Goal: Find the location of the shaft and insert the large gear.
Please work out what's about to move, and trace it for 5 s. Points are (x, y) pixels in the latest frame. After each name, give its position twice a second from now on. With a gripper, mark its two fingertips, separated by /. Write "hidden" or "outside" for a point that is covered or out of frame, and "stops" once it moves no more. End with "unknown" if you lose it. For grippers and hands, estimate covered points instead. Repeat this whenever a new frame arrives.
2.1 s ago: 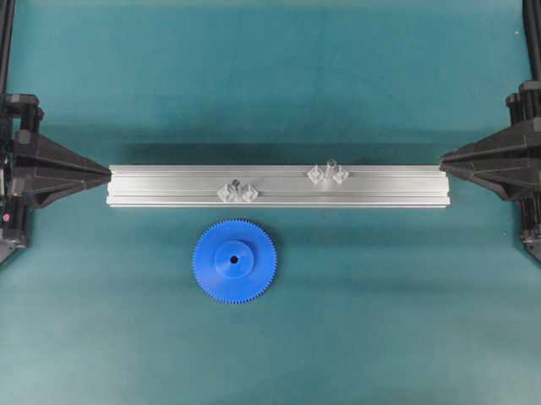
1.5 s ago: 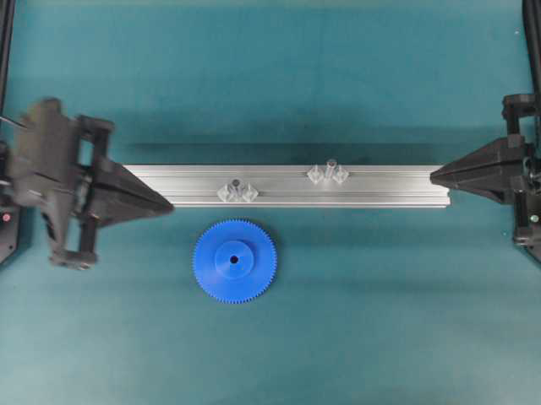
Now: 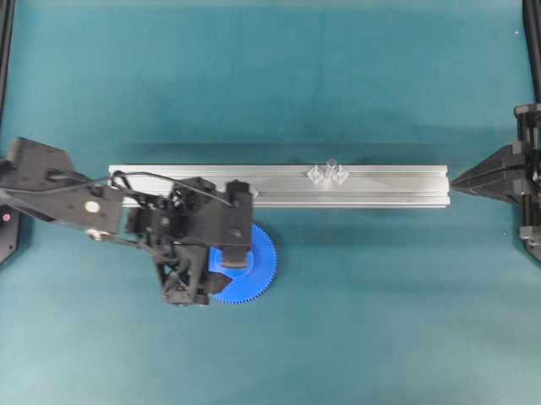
large blue gear: (234, 261) (234, 261) (234, 261) (234, 261) (234, 261) (264, 255) (305, 197) (331, 175) (338, 167) stops
left gripper: (235, 232)/(232, 280) (237, 237)/(235, 283) (237, 239)/(234, 283) (236, 241)/(234, 280) (237, 242)/(235, 279) (265, 236)/(262, 275) (306, 177)/(304, 216) (332, 155)/(331, 194) (339, 147)/(338, 185) (346, 149)/(346, 188) (345, 148)/(345, 187)
right gripper: (451, 182)/(451, 186) (455, 182)/(455, 186) (456, 182)/(456, 186) (457, 182)/(457, 186) (458, 182)/(458, 186) (459, 182)/(459, 186) (461, 182)/(461, 186) (463, 180)/(463, 184) stops

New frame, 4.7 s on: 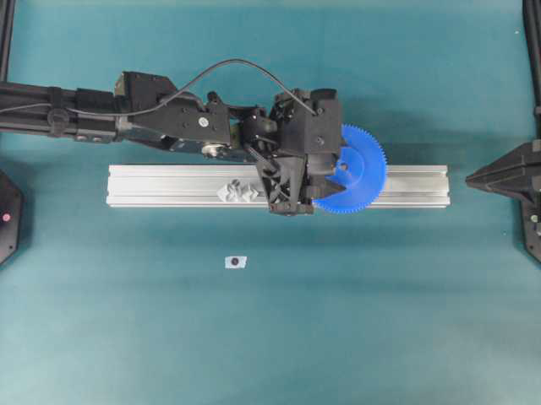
large blue gear: (342, 169) (341, 169) (339, 167) (336, 165) (331, 169) stops
left gripper: (346, 149)/(346, 188) (344, 147)/(344, 187) (341, 145)/(341, 184) (338, 142)/(338, 181) (333, 143)/(332, 182) (333, 142)/(332, 187) (328, 138)/(327, 185) (293, 134)/(292, 182) (251, 132)/(252, 181) (218, 140)/(220, 187) (191, 147)/(195, 192)

